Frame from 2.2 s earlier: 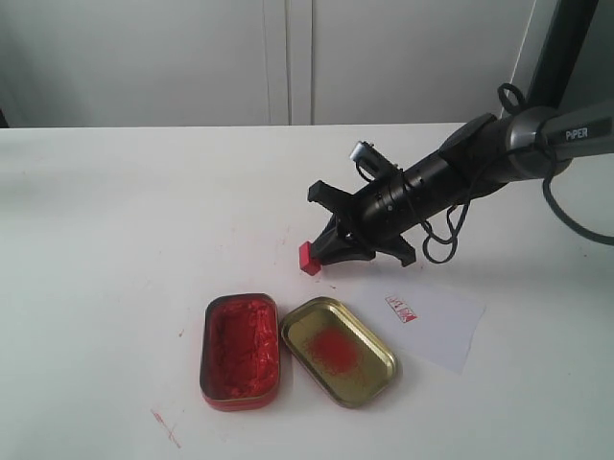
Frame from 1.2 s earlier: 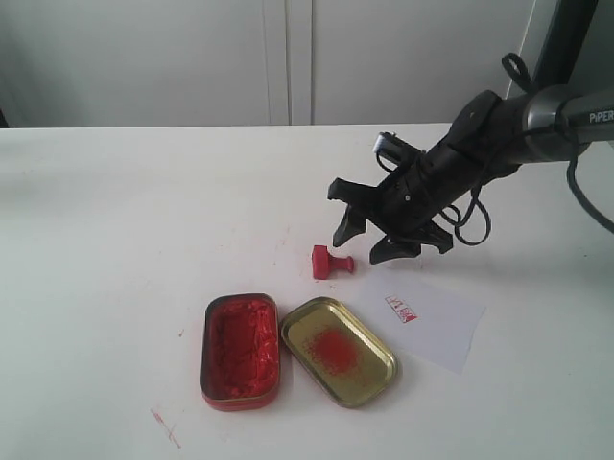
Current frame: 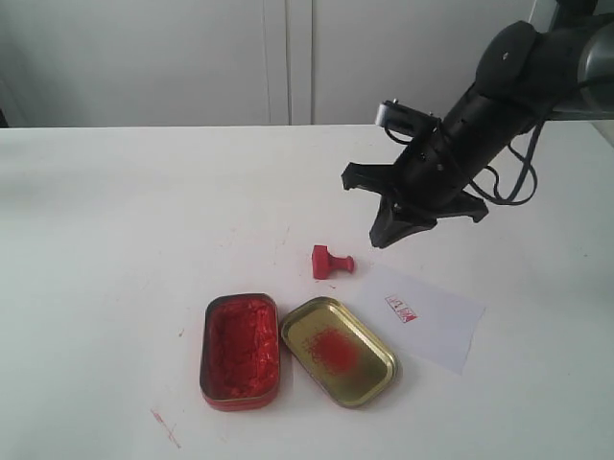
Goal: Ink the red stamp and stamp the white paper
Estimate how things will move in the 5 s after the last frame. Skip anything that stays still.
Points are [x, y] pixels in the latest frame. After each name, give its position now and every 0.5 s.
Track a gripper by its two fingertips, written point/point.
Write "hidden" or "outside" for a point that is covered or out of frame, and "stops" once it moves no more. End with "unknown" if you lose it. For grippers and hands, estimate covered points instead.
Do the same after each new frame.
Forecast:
black robot gripper: [374, 244]/[380, 247] [445, 278]/[452, 280] [480, 275]/[487, 276] [551, 275]/[558, 275] outside outside outside outside outside outside outside

